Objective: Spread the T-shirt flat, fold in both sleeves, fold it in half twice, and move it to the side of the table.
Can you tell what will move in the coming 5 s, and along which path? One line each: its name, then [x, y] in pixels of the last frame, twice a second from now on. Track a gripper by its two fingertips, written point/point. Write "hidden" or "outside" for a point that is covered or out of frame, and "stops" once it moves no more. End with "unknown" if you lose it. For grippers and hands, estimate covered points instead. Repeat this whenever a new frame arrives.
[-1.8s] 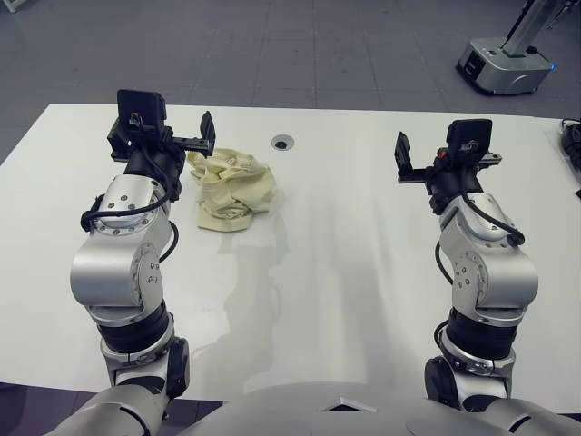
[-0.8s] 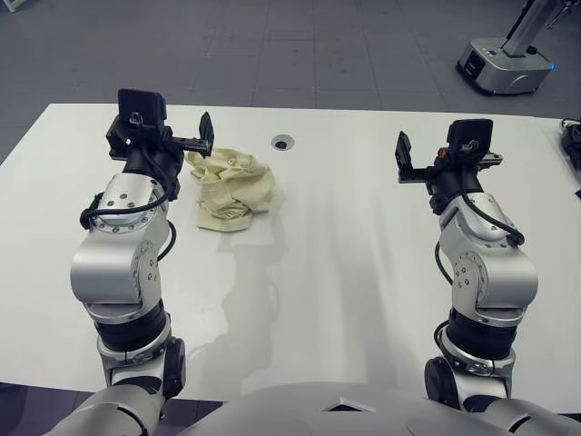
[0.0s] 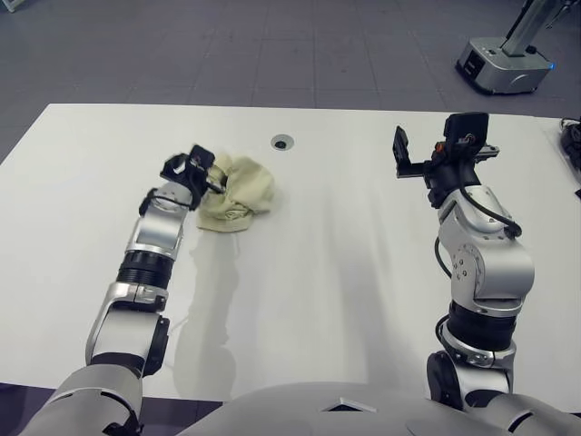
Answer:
pale yellow T-shirt: [234, 191] [275, 231] [285, 240] [285, 240] [286, 240] [290, 239] stops
left gripper: [182, 158]/[226, 178] [231, 191]/[275, 212] [199, 144]/[264, 165] [167, 123]/[241, 140] [167, 121]/[239, 141] [218, 120]/[260, 158] [285, 122]/[288, 181] [295, 139]/[295, 193] [297, 162]/[297, 201] [297, 186]/[298, 209] [298, 201]/[299, 210]
right gripper: [398, 125]/[472, 124] [354, 187]/[397, 160] [316, 220]/[339, 188] [307, 229]/[318, 208] [314, 234]/[320, 225] [329, 243]/[333, 237] [341, 253]/[346, 245] [334, 252]/[339, 242] [331, 252]/[337, 242] stops

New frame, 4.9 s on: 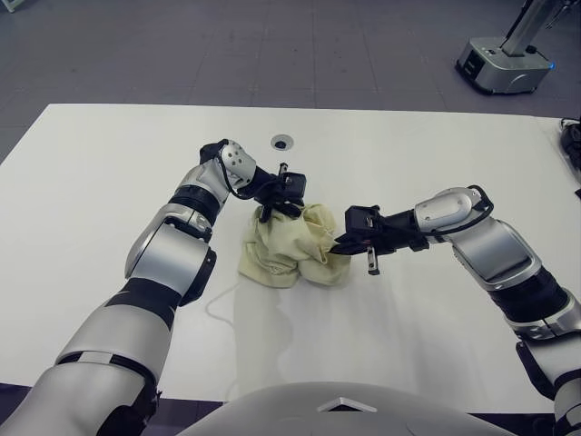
pale yellow T-shirt: [293, 243] [294, 240] [306, 163] [317, 106] [324, 97] [324, 176] [323, 224] [322, 245] [322, 248] [322, 250] [318, 258]
left gripper: [298, 205]/[300, 215] [298, 186]/[298, 190] [261, 78]/[261, 83] [248, 30]/[248, 34] [244, 45]/[244, 50] [261, 185]/[261, 188] [251, 272]/[251, 275] [231, 255]/[235, 272] [211, 176]/[222, 215] [221, 200]/[234, 246] [199, 223]/[211, 271]
right gripper: [329, 252]/[334, 242] [335, 239]/[339, 235] [369, 119]/[372, 115] [400, 47]/[403, 44] [410, 45]/[413, 42] [394, 218]/[398, 211] [390, 296]/[393, 289] [395, 292]/[401, 274] [407, 246]/[419, 213] [406, 261]/[424, 219] [432, 286]/[448, 239]

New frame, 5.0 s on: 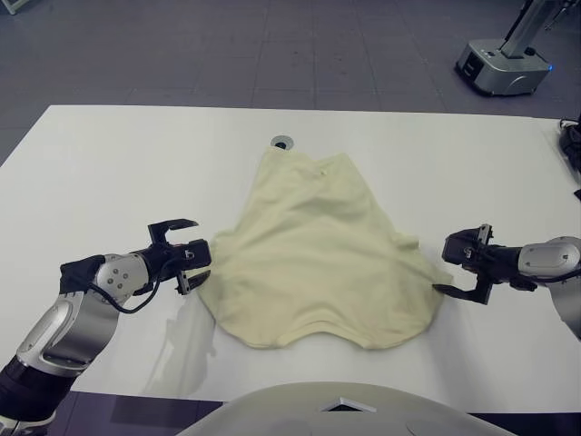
pale yellow T-shirt: [318, 258] [302, 270] [299, 272] [299, 272] [297, 272] [295, 272] [289, 276] stops
left gripper: [199, 223]/[211, 271] [177, 183]/[200, 233] [214, 155]/[243, 197] [229, 149]/[257, 190] [228, 155]/[256, 196] [228, 162]/[256, 202] [231, 166]/[259, 207] [232, 173]/[258, 213] [234, 176]/[259, 216] stops
right gripper: [432, 286]/[448, 239] [416, 212]/[447, 171] [346, 170]/[358, 166] [330, 183]/[335, 185] [325, 183]/[329, 185] [313, 185]/[317, 187] [292, 205]/[296, 207] [304, 180]/[309, 184] [294, 180]/[300, 184] [295, 183]/[300, 186] [283, 179]/[288, 183]

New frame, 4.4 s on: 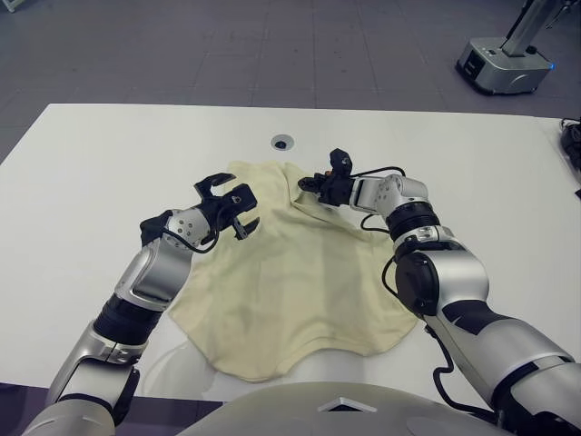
left gripper: [236, 176]/[260, 217] [236, 178]/[260, 218] [236, 179]/[260, 219] [236, 182]/[260, 222] [237, 184]/[260, 224] [238, 188]/[261, 228] [240, 195]/[262, 234] [242, 195]/[263, 235] stops
right gripper: [298, 183]/[302, 186] [285, 180]/[290, 183] [276, 179]/[282, 183] [282, 188]/[287, 191] [288, 197]/[293, 200] [297, 193]/[301, 197] [311, 184]/[316, 191] [329, 179]/[336, 181] [314, 167]/[328, 153] [306, 189]/[313, 176] [314, 187]/[317, 183]

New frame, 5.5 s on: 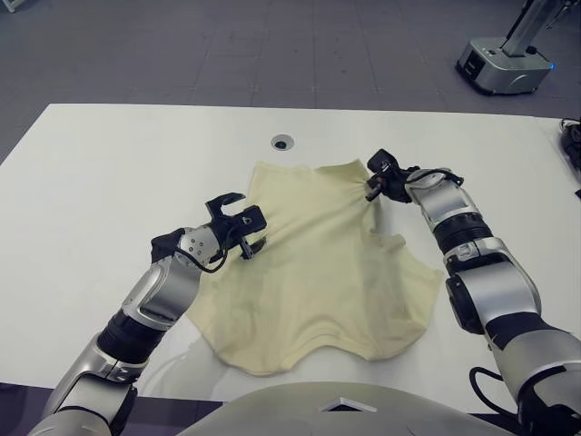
pale yellow T-shirt: [309, 272] [308, 272] [283, 265] [290, 271] [296, 276] [298, 277] [298, 277] [298, 277] [289, 276] [277, 274] [282, 273]
left gripper: [246, 196]/[266, 237] [246, 196]/[266, 237] [216, 178]/[241, 219] [183, 196]/[218, 227] [149, 214]/[195, 235] [142, 241]/[184, 258] [163, 282]/[189, 296] [176, 289]/[185, 293] [168, 282]/[171, 285] [165, 263]/[169, 266] [208, 257]/[213, 262]
right gripper: [367, 183]/[369, 179] [384, 152]/[405, 143] [360, 182]/[389, 157] [380, 234]/[400, 198] [400, 286]/[410, 238] [409, 292]/[423, 245] [402, 233]/[435, 191] [400, 229]/[434, 187] [402, 227]/[436, 186] [402, 229]/[436, 189] [395, 231]/[428, 192]

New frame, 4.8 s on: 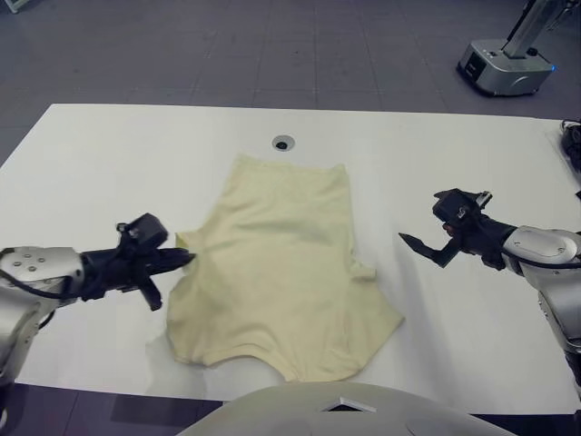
pale yellow T-shirt: [281, 273] [285, 273] [285, 273] [285, 273] [285, 273] [296, 271] [311, 266] [304, 265] [303, 265] [303, 265] [295, 262]
left gripper: [191, 252]/[196, 255] [234, 266]/[239, 272] [189, 237]/[217, 247] [163, 217]/[207, 229] [165, 212]/[212, 227] [165, 214]/[213, 229] [167, 216]/[214, 231] [175, 213]/[221, 228] [192, 241]/[231, 268] [200, 260]/[232, 296] [190, 256]/[223, 292]
right gripper: [399, 233]/[433, 195] [389, 226]/[421, 186] [393, 286]/[422, 259] [391, 323]/[414, 306] [385, 322]/[397, 315] [405, 298]/[410, 298] [406, 271]/[411, 271] [344, 279]/[348, 279] [382, 289]/[389, 267] [388, 320]/[389, 270] [359, 330]/[354, 273]

